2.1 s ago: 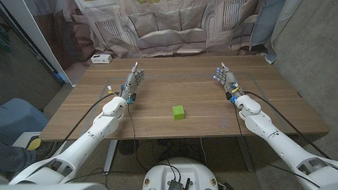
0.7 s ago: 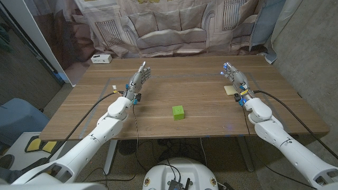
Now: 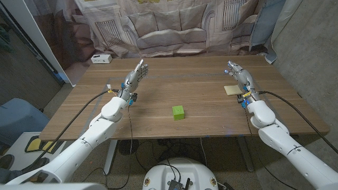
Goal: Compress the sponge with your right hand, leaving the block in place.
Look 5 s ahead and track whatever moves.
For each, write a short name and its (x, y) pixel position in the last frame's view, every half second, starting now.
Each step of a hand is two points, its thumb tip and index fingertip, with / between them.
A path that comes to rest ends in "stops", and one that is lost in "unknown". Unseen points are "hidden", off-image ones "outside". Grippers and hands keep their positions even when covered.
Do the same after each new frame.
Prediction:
right hand: (230, 61)/(229, 64) (232, 63)/(234, 62) (232, 65)/(237, 63) (231, 68)/(239, 63) (230, 70)/(241, 63) (228, 71)/(241, 63) (228, 71)/(241, 62) (228, 72)/(241, 64) (227, 74)/(240, 65) (228, 75)/(240, 66) (228, 77)/(239, 68)

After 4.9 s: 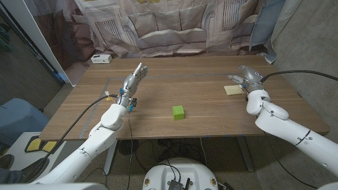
right hand: (228, 77)/(239, 68) (228, 78)/(239, 69) (228, 79)/(238, 71) (227, 81)/(237, 74) (226, 82)/(236, 76) (226, 84)/(236, 78) (226, 86)/(236, 80) (226, 89)/(237, 82) (226, 91)/(238, 83) stops

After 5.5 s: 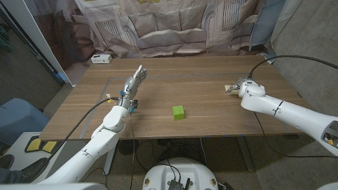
pale yellow sponge: (234, 90) (234, 89) (234, 89) (234, 88) (234, 84) (234, 80) (234, 75) (234, 73) stops
right hand: (227, 92)/(238, 84) (227, 92)/(238, 84) (228, 93)/(238, 85) (229, 93)/(238, 84) (230, 88)/(238, 81) (231, 83)/(238, 76) (232, 79)/(238, 72) (233, 76)/(237, 70) (232, 75)/(236, 69) stops

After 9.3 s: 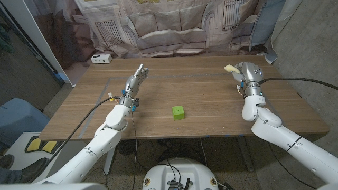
pale yellow sponge: (232, 70) (232, 69) (233, 69) (233, 70) (233, 70) (233, 70) (233, 72) (233, 74) (232, 76) (232, 78) (231, 80)
right hand: (233, 72)/(235, 66) (232, 72)/(235, 66) (232, 72)/(236, 66) (232, 73)/(237, 67) (232, 73)/(238, 67) (231, 73)/(237, 68) (231, 75)/(237, 69) (231, 77)/(236, 71) (230, 79)/(236, 74) (230, 81)/(236, 75) (230, 83)/(236, 77)

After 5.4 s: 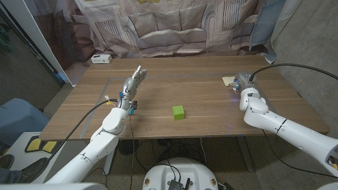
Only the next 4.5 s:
left hand: (140, 66)/(145, 70) (140, 67)/(145, 71) (140, 67)/(146, 71) (141, 67)/(147, 71) (142, 66)/(148, 71) (143, 66)/(149, 70) (145, 66)/(150, 70) (147, 66)/(152, 70) (149, 64)/(153, 69) (151, 63)/(156, 68)
right hand: (230, 84)/(236, 78) (229, 85)/(236, 77) (229, 84)/(236, 77) (227, 82)/(235, 75) (225, 80)/(234, 74) (223, 79)/(232, 73) (221, 75)/(229, 72) (219, 71)/(226, 71) (217, 67)/(222, 68) (216, 64)/(220, 67)

